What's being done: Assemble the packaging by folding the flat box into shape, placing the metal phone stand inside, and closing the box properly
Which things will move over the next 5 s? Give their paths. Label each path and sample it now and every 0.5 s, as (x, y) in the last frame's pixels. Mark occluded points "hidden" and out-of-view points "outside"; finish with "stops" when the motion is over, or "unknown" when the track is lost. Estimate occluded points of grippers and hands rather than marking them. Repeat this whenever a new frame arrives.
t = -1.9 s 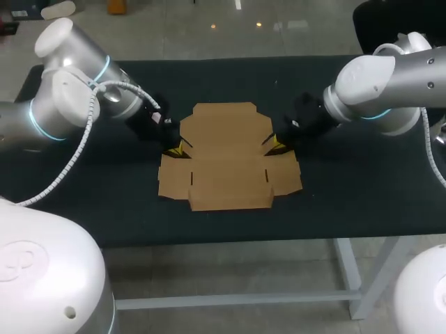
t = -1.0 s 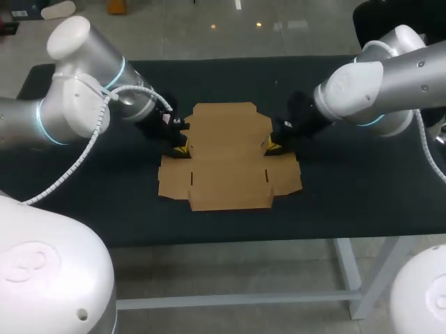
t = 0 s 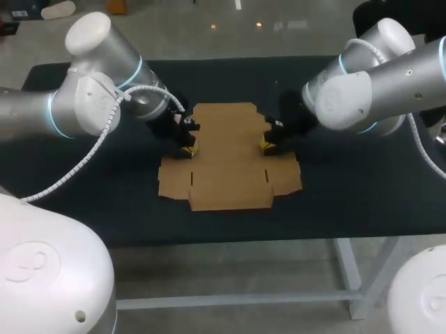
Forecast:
robot's left gripper: (191, 147) (192, 149) (194, 147) (197, 150) (199, 151) (196, 147) (183, 141) (168, 145) (168, 146) (163, 150) (165, 154)
robot's right gripper: (268, 144) (264, 144) (264, 145) (261, 147) (260, 148) (264, 143) (273, 137) (289, 137) (299, 140) (309, 150) (317, 153)

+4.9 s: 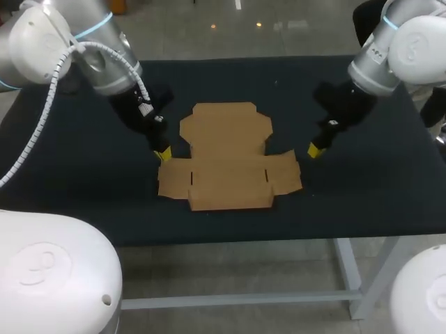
robot's left gripper: (164, 154) (161, 160) (155, 165) (157, 166) (160, 160) (159, 140) (154, 126) (147, 118) (149, 108) stops
robot's right gripper: (316, 152) (322, 156) (329, 163) (331, 167) (325, 160) (313, 142) (308, 132) (306, 127) (299, 127) (298, 125) (294, 125)

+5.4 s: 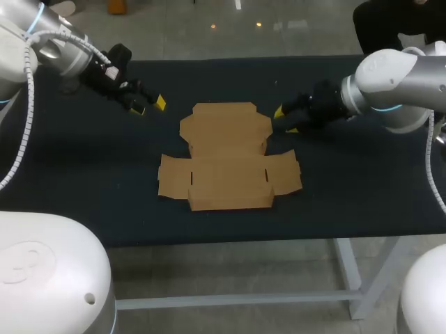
brown cardboard box: (229, 159) (228, 159) (228, 159) (227, 159) (226, 155) (229, 149) (231, 148) (229, 142) (229, 138) (228, 135) (226, 130)
robot's left gripper: (149, 106) (151, 104) (149, 105) (147, 106) (147, 107) (149, 105) (148, 105) (154, 99) (155, 99) (160, 95) (173, 93)
robot's right gripper: (286, 123) (278, 124) (271, 127) (268, 127) (267, 121) (270, 111) (273, 109) (270, 103) (273, 99) (273, 96) (271, 93)

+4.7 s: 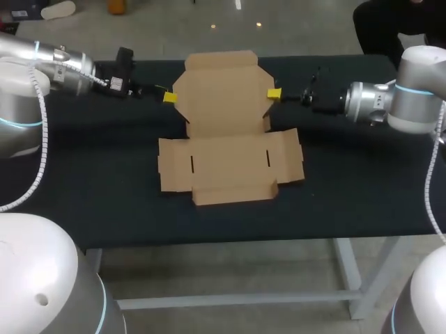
brown cardboard box: (228, 133) (224, 129) (221, 125) (219, 123) (219, 121) (218, 119) (217, 114) (220, 107) (223, 103) stops
robot's left gripper: (166, 94) (177, 93) (188, 93) (195, 91) (195, 90) (194, 90) (193, 85) (196, 78) (200, 73) stops
robot's right gripper: (273, 95) (270, 92) (267, 90) (265, 87) (265, 86) (264, 86) (274, 81) (294, 91) (304, 105) (303, 106) (300, 117)

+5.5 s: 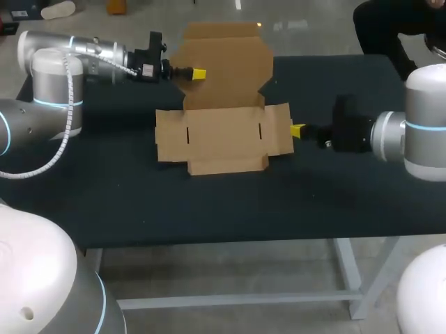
brown cardboard box: (223, 103) (226, 99) (228, 96) (231, 93) (231, 95) (231, 97) (231, 99) stops
robot's right gripper: (297, 130) (281, 142) (274, 153) (271, 162) (267, 171) (266, 177) (262, 180) (257, 180) (254, 180) (246, 182) (240, 184)

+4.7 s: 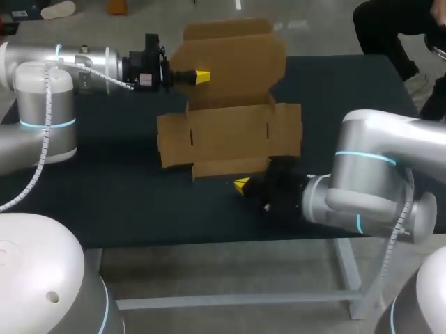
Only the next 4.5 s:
brown cardboard box: (229, 100) (230, 102) (231, 104) (230, 108) (229, 111) stops
robot's left gripper: (203, 75) (205, 79) (206, 79) (204, 87) (202, 93) stops
robot's right gripper: (242, 184) (243, 182) (242, 176) (240, 176) (238, 175) (237, 169) stops

